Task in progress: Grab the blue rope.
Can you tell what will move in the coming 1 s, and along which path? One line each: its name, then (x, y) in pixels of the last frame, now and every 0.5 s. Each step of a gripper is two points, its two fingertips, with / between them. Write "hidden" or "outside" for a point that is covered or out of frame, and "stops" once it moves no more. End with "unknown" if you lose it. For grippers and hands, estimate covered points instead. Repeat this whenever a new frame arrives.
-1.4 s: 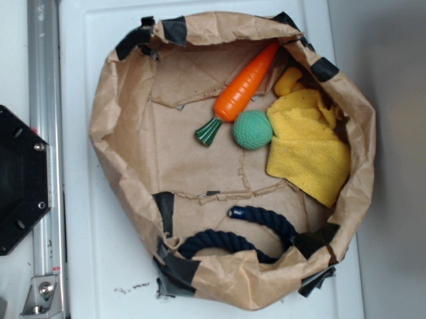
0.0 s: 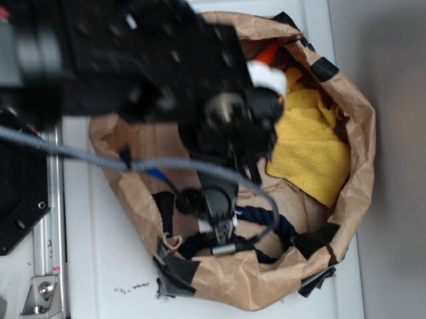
black robot gripper: (223, 233)/(261, 106) (233, 262)/(275, 173) (234, 286)/(276, 223)

